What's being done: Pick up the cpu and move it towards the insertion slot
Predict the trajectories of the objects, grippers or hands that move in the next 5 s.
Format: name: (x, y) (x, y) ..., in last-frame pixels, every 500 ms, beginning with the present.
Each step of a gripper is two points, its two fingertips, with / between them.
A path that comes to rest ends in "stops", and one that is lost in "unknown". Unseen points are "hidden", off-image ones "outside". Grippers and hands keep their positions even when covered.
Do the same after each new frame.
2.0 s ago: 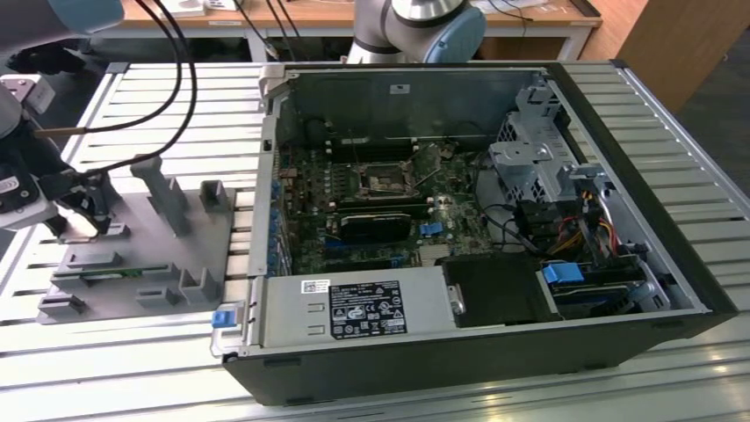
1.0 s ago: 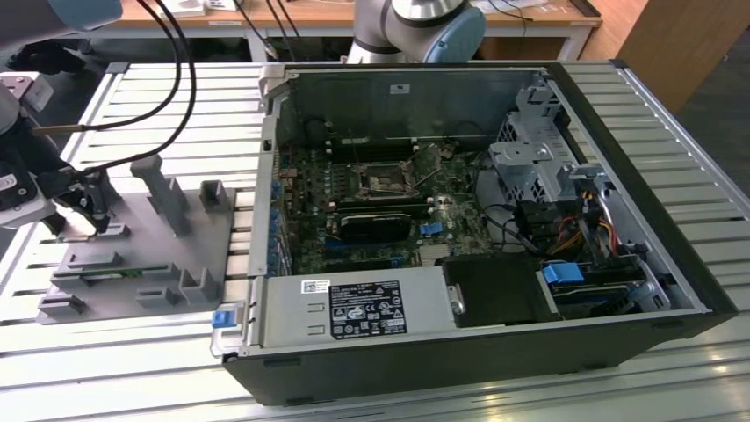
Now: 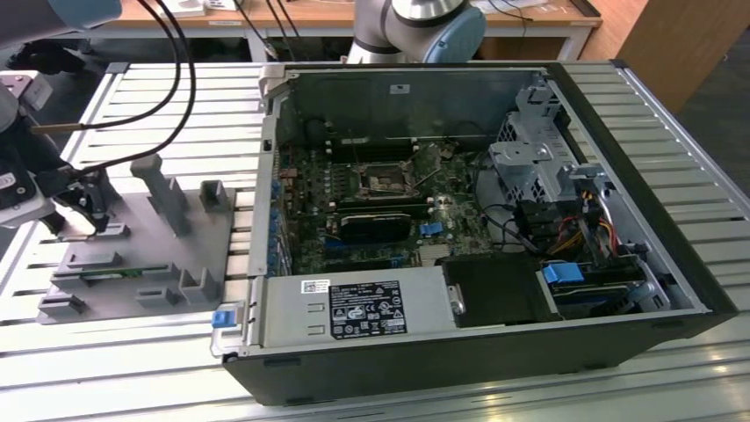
silver cpu chip: (80, 225) (79, 224) (78, 223) (77, 222) (76, 221) (75, 220) (73, 219) (72, 218) (71, 216) (68, 214) (66, 211)
gripper: (100, 226)/(63, 228) (99, 225)/(62, 227) (99, 224)/(61, 226) (98, 223)/(60, 225) (97, 222)/(59, 224) (97, 222)/(59, 223) (96, 221)/(58, 222) (95, 219)/(57, 221) (93, 216)/(55, 218) stops

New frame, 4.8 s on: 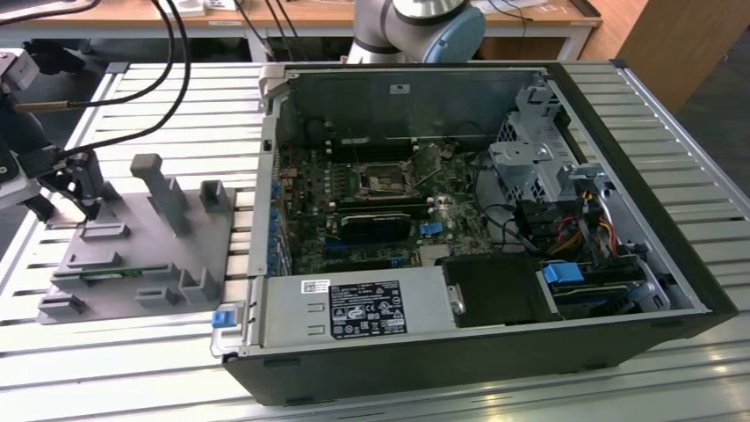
silver cpu chip: (67, 212) (65, 210) (63, 208) (60, 206) (57, 202) (55, 200) (53, 198) (50, 196) (48, 193) stops
gripper: (90, 213)/(51, 215) (88, 211)/(49, 212) (87, 209)/(47, 211) (85, 207)/(45, 209) (82, 203)/(42, 205) (80, 200)/(39, 202) (78, 198)/(37, 200) (76, 195)/(35, 197) (74, 193)/(32, 195) stops

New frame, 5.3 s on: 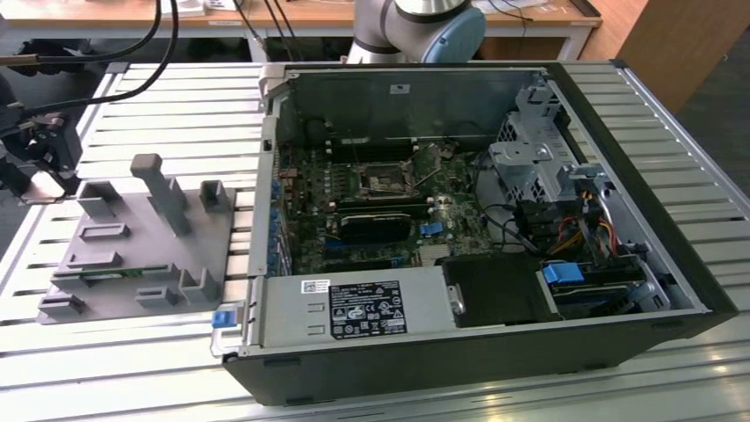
silver cpu chip: (45, 188) (42, 186) (40, 183) (38, 180) (36, 178) (34, 177) (33, 175) (31, 174) (30, 173) stops
gripper: (70, 188)/(28, 190) (68, 186)/(26, 188) (66, 184)/(24, 185) (64, 181)/(21, 183) (62, 179)/(19, 181) (61, 178)/(18, 179) (60, 176)/(16, 178) (59, 175)/(15, 176) (58, 174)/(14, 175) (56, 172)/(12, 173) (54, 169)/(9, 171)

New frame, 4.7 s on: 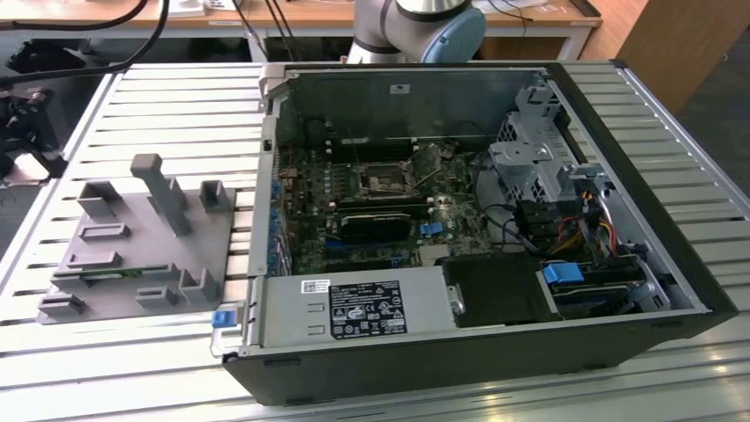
silver cpu chip: (27, 170) (25, 169) (23, 167) (21, 165) (19, 162) (17, 160) (13, 154) (8, 148) (4, 143) hidden hidden
gripper: (55, 171)/(11, 172) (53, 168)/(9, 170) (52, 167)/(7, 168) (51, 165)/(6, 167) (50, 164)/(4, 165) (47, 160)/(1, 162) (42, 155)/outside (37, 150)/outside (33, 144)/outside (29, 140)/outside (25, 135)/outside

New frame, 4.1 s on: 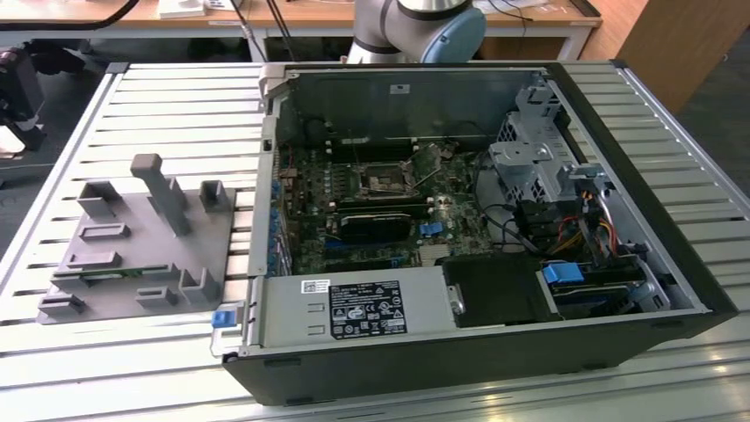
silver cpu chip: (4, 142) hidden hidden hidden hidden hidden hidden hidden (20, 118) (26, 118) (33, 118)
gripper: (32, 143)/outside (29, 139)/outside (24, 134)/outside (19, 127)/outside (14, 121)/outside (20, 119)/outside (28, 119)/outside (40, 118)/outside (49, 118)/outside (57, 118)/(7, 119) (64, 117)/(14, 118)

